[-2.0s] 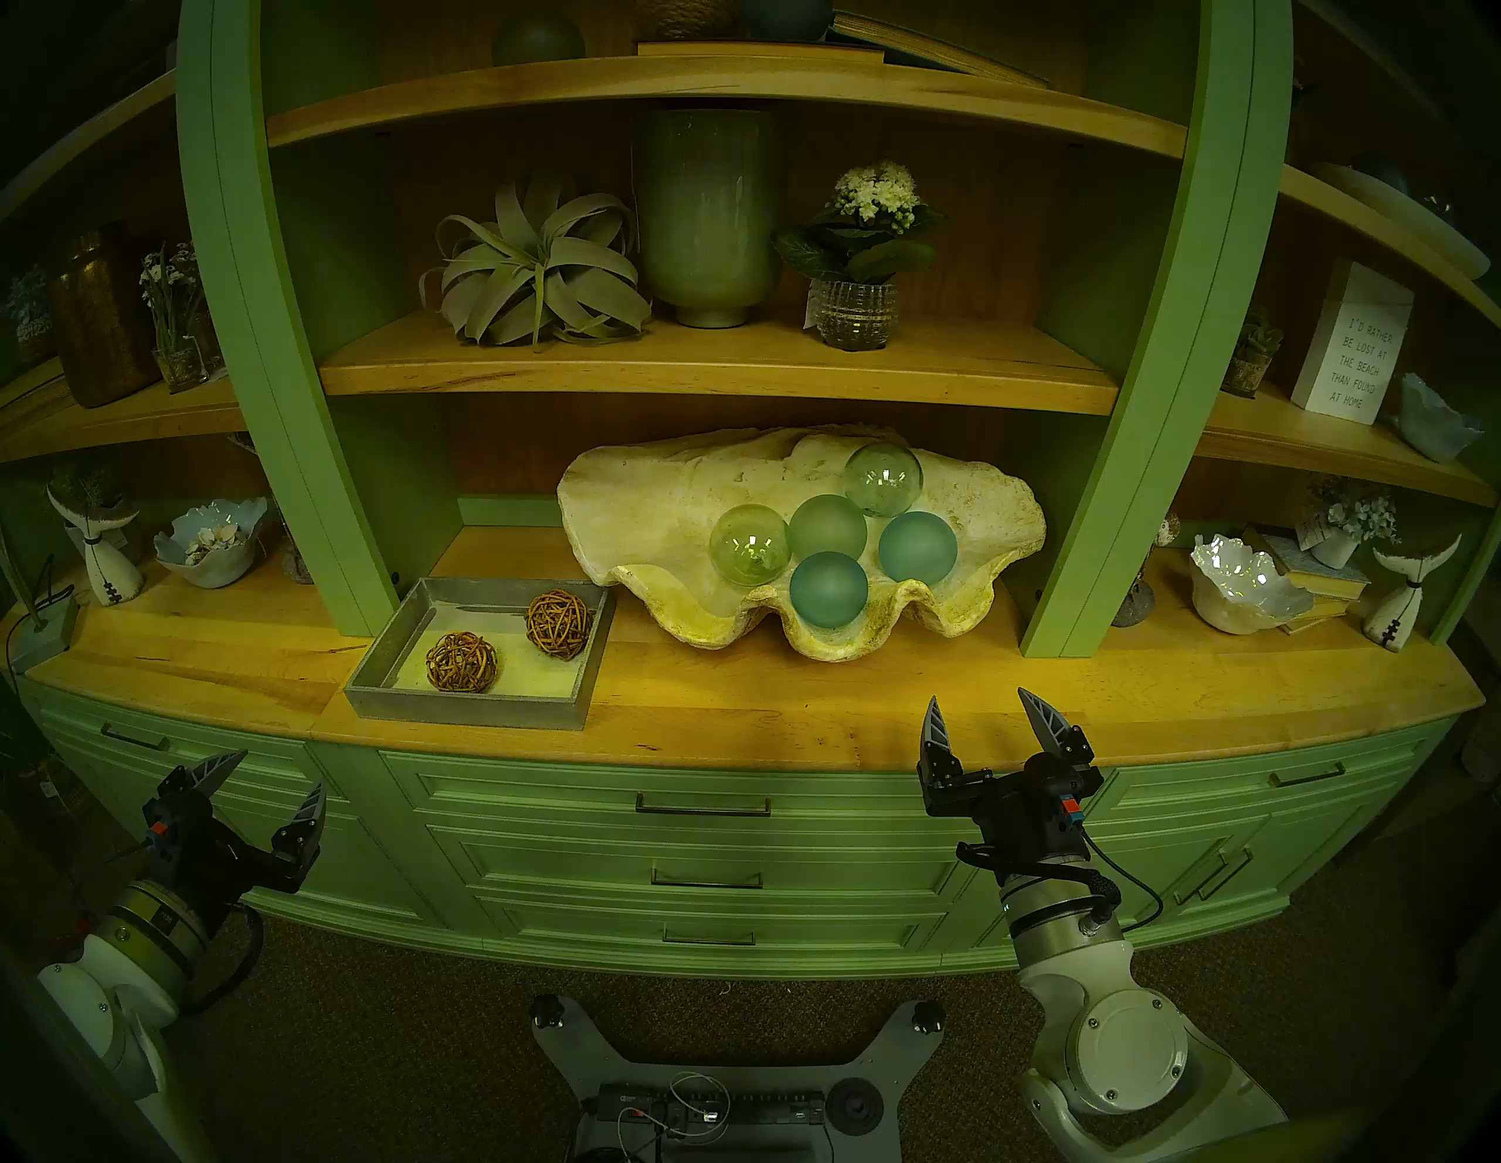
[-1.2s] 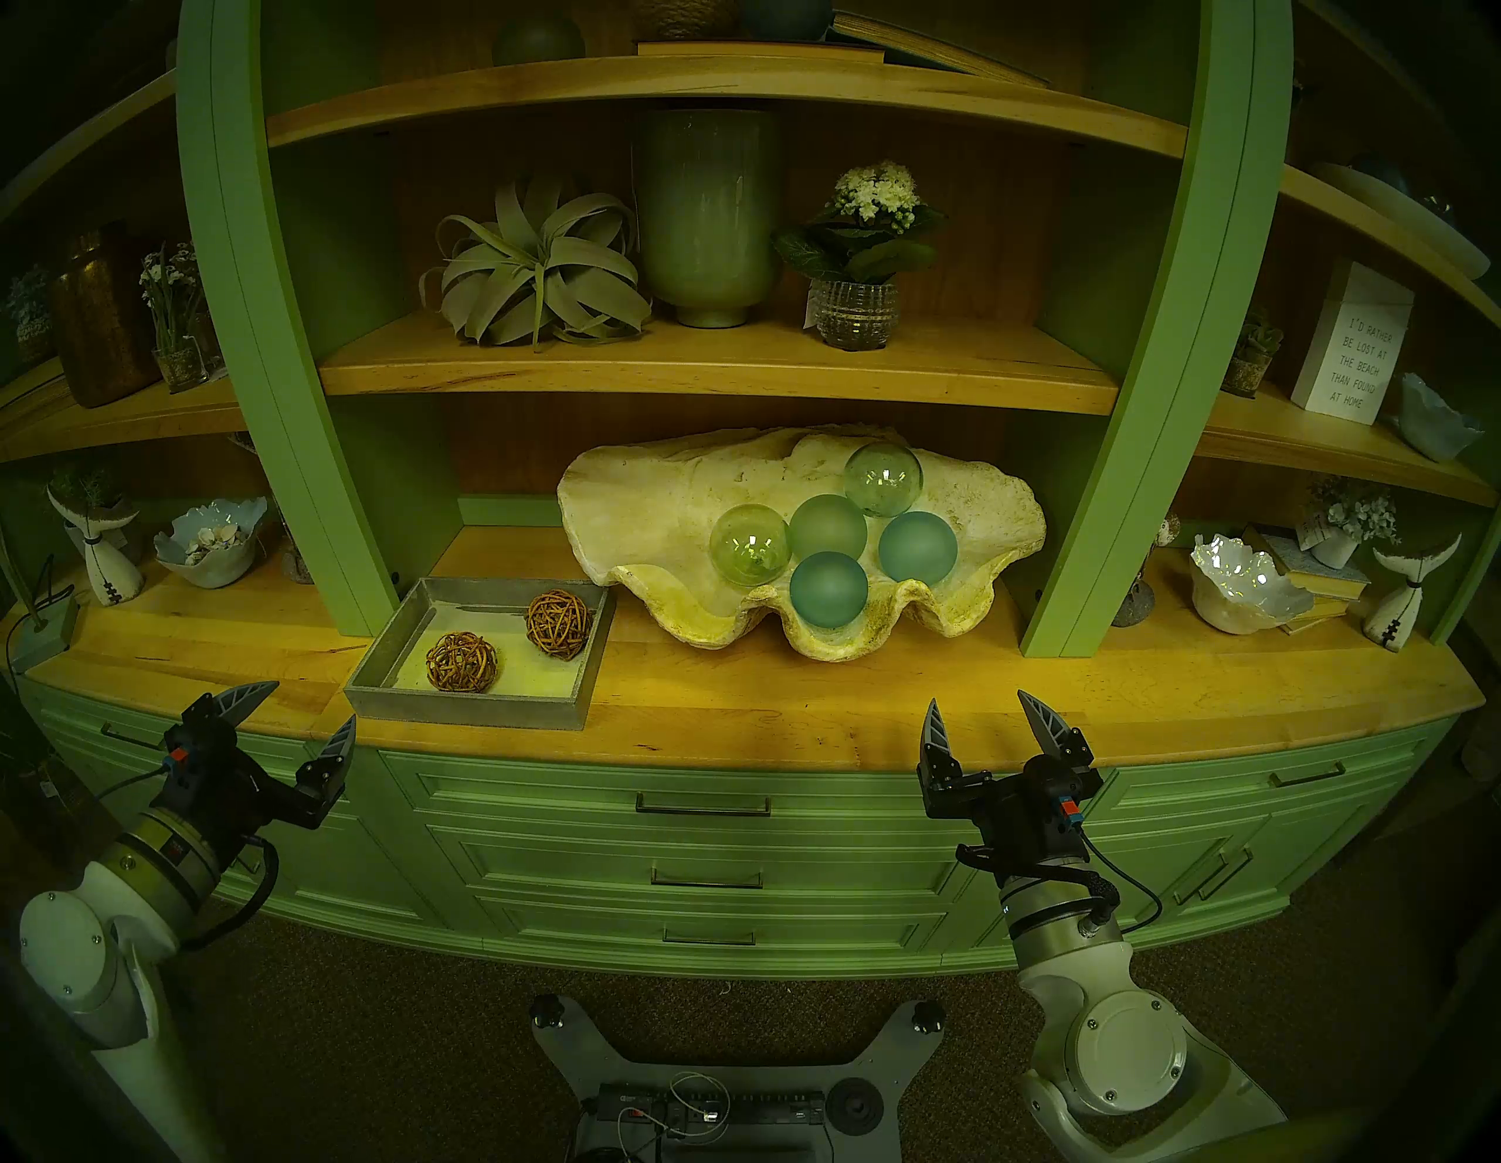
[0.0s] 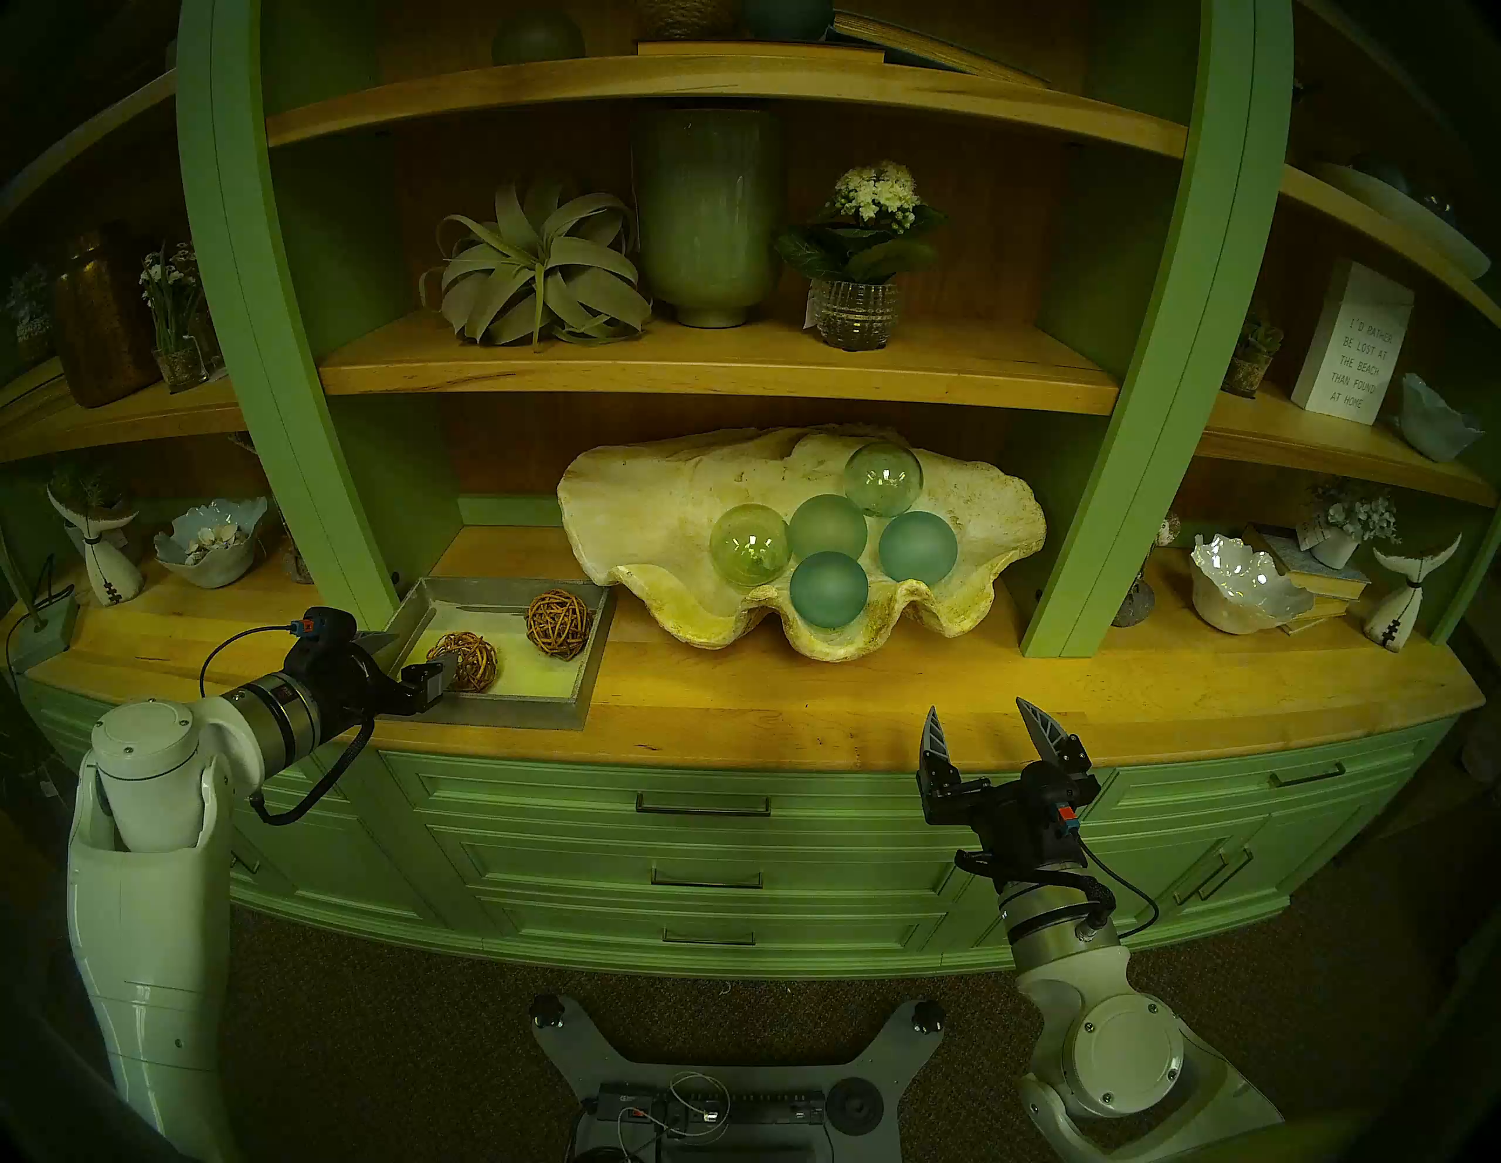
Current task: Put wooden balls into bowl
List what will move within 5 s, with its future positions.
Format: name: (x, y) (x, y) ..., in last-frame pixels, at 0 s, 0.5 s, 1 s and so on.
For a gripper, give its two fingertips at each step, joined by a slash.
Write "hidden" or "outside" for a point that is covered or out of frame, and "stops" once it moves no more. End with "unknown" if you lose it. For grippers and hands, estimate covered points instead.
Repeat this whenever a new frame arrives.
brown wicker ball: (462, 664) (462, 664) (463, 664) (466, 660) (474, 625) (484, 521) (548, 487) (657, 526) (721, 546) (716, 577) (715, 591)
robot's left gripper: (370, 644)/(431, 664) (407, 641)/(461, 660) (420, 642)/(471, 657) (440, 642)/(473, 650) (456, 614)/(483, 621) (458, 502)/(487, 517) (517, 464)/(548, 488) (642, 507)/(673, 534) (709, 519)/(739, 545) (700, 522)/(733, 550) (685, 515)/(736, 559)

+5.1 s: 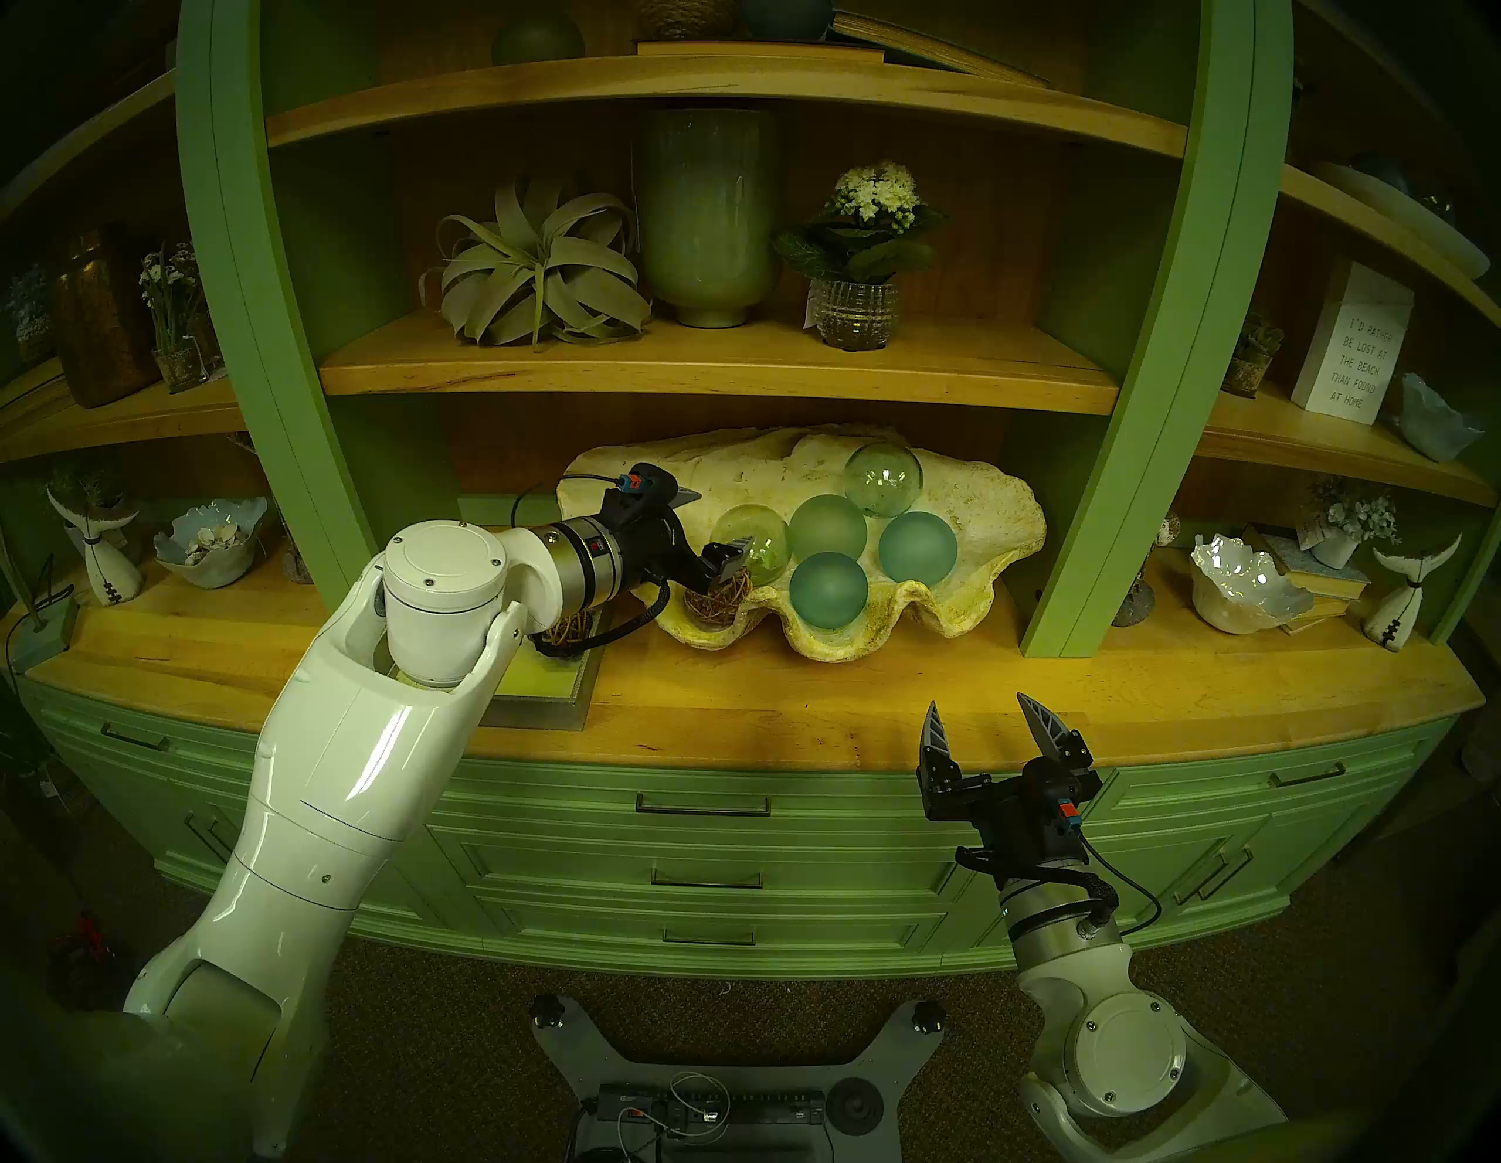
robot's left gripper: (676, 500)/(728, 542) (585, 476)/(642, 516) (471, 544)/(529, 576) (453, 622)/(504, 646) (491, 638)/(539, 665) (482, 602)/(531, 632) (499, 607)/(546, 637) (504, 599)/(550, 627) (518, 593)/(563, 620) (525, 602)/(567, 629) (531, 602)/(568, 629)

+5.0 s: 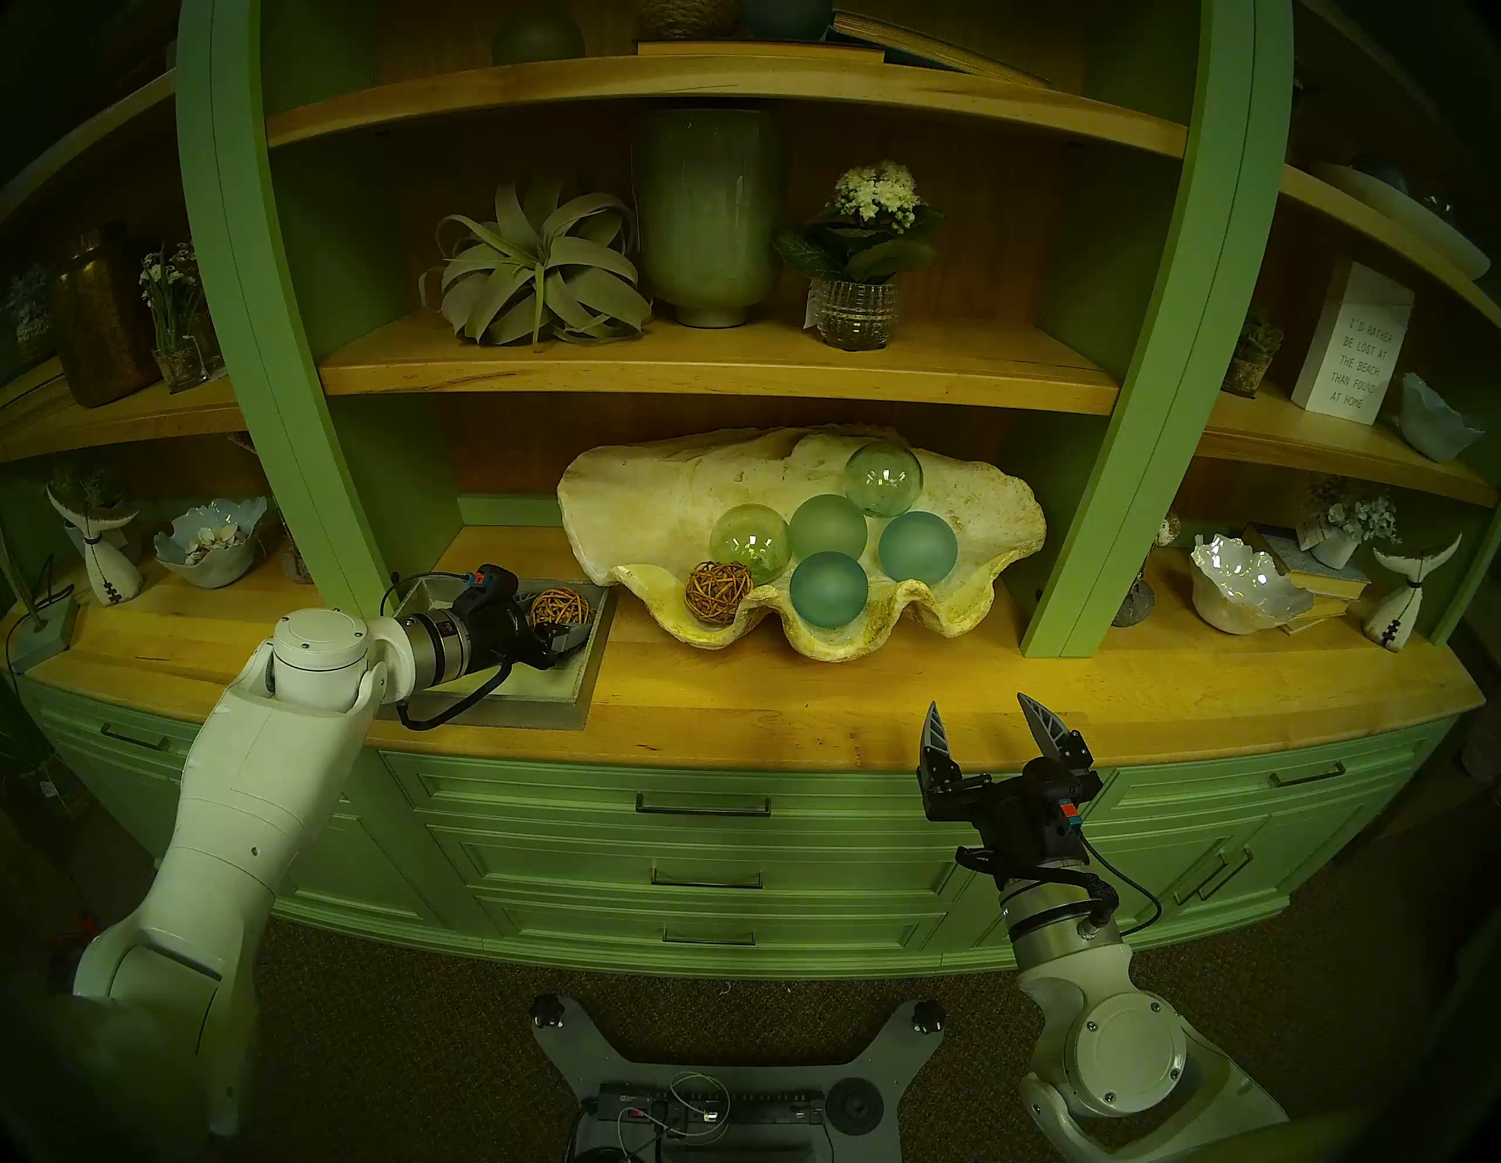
brown wicker ball: (558, 621) (560, 624) (523, 581) (499, 543) (531, 526) (563, 509) (582, 511) (593, 495) (607, 492) (622, 495) (650, 505)
robot's left gripper: (531, 602)/(568, 629) (539, 608)/(564, 628) (515, 575)/(541, 600) (462, 523)/(492, 550) (495, 507)/(528, 531) (536, 495)/(569, 520) (553, 495)/(586, 517) (568, 481)/(601, 500) (582, 476)/(614, 495) (595, 475)/(628, 497) (604, 482)/(635, 505)

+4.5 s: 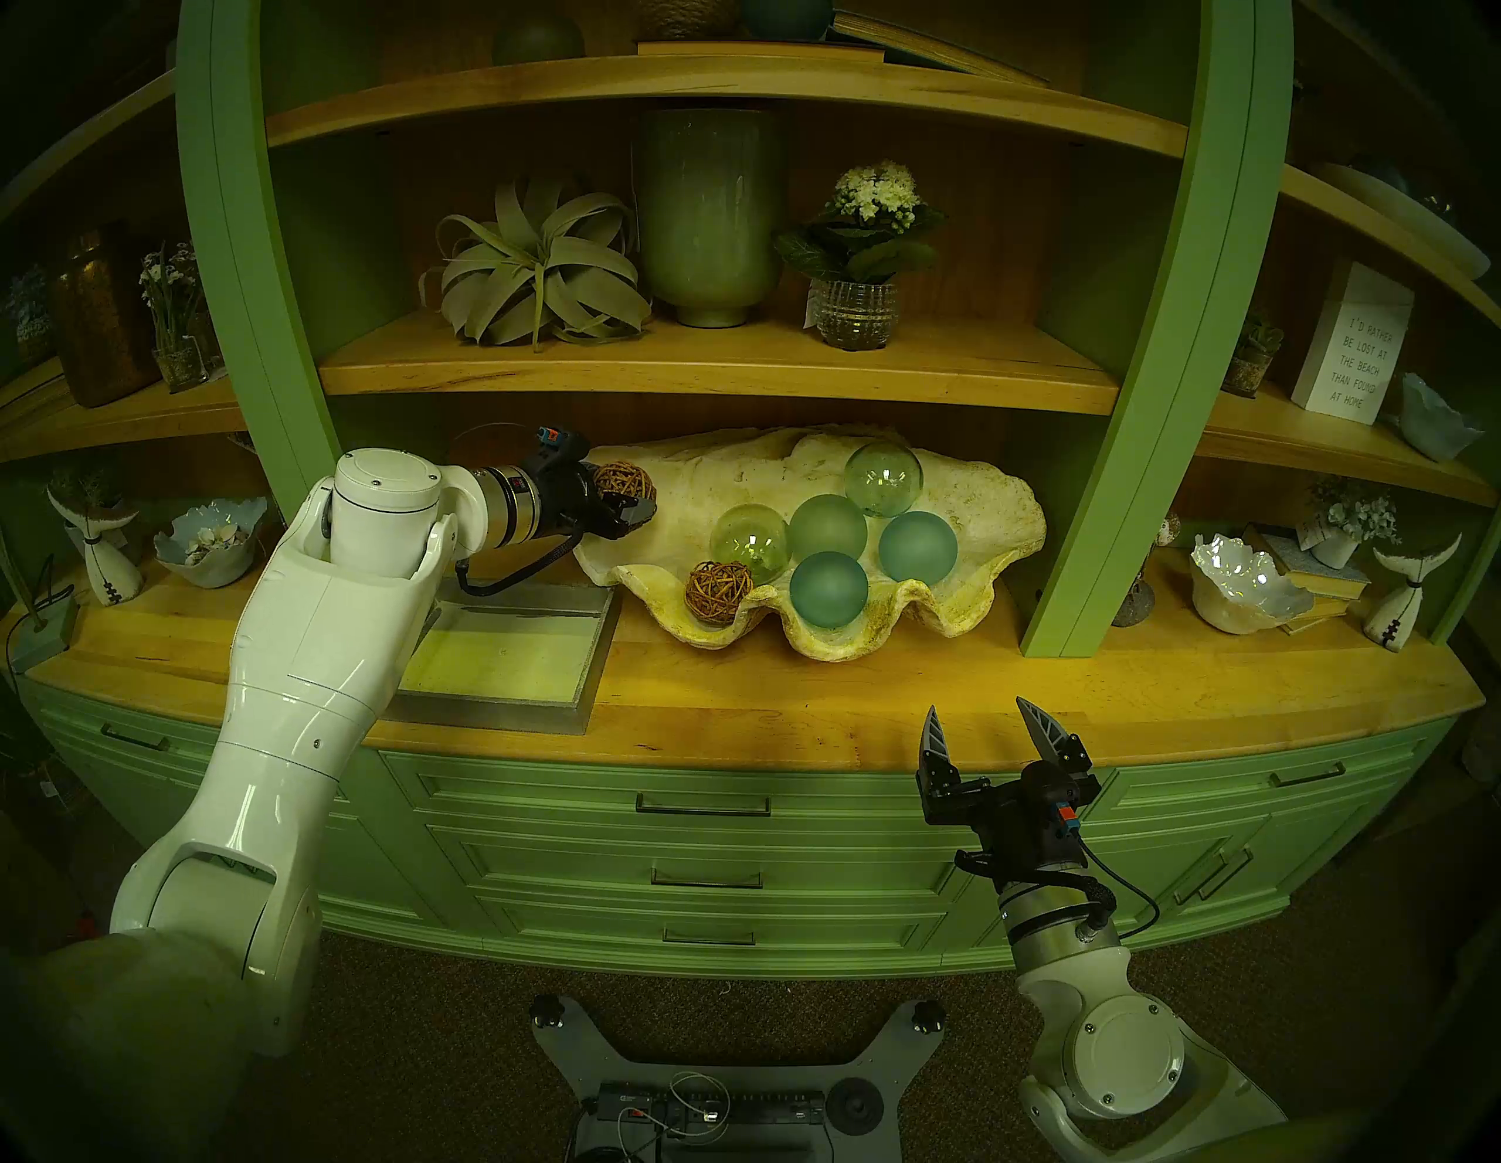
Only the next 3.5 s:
brown wicker ball: (622, 495) (650, 505) (679, 516) stops
robot's left gripper: (595, 475)/(628, 497) (604, 482)/(635, 505) (599, 473)/(638, 507) (582, 438)/(618, 477) (514, 508)/(549, 546) (445, 549)/(483, 585) (448, 660)/(489, 689) (383, 644)/(434, 673)

